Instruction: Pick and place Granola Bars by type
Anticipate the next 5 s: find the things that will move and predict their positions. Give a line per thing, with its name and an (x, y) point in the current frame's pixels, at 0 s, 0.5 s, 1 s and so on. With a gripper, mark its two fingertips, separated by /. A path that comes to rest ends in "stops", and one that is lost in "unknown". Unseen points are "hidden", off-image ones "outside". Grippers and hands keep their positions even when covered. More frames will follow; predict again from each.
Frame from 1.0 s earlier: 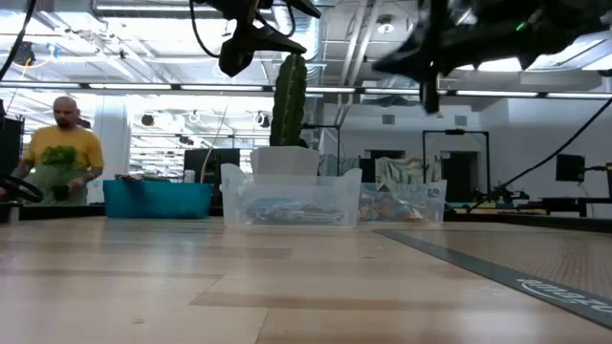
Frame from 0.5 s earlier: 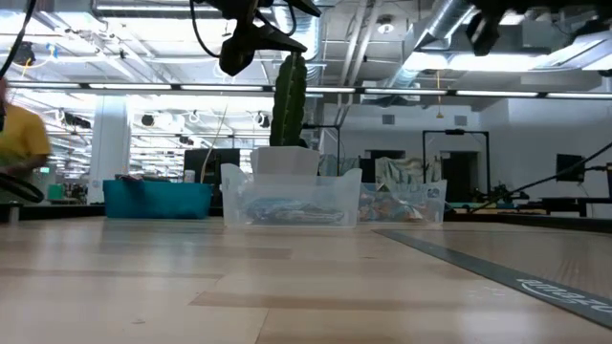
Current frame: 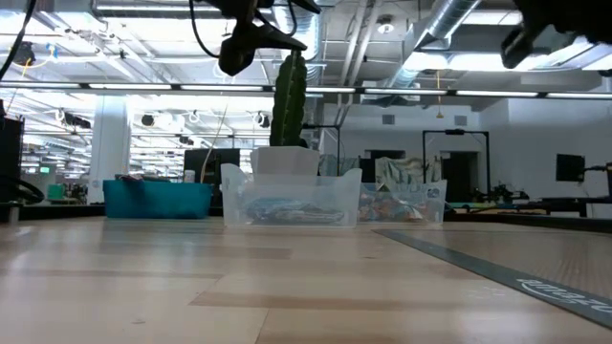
robot's left gripper: (308, 46)/(319, 15) (308, 45)/(319, 13) (308, 41)/(318, 7) (306, 45)/(317, 13) (297, 53)/(305, 21) (235, 101)/(229, 69) (157, 109)/(133, 82) (153, 62)/(124, 36) (148, 31)/(120, 5) (152, 45)/(132, 22) (141, 69)/(115, 47)
robot's right gripper: outside outside (504, 58)/(504, 58) (497, 71)/(497, 71) stops

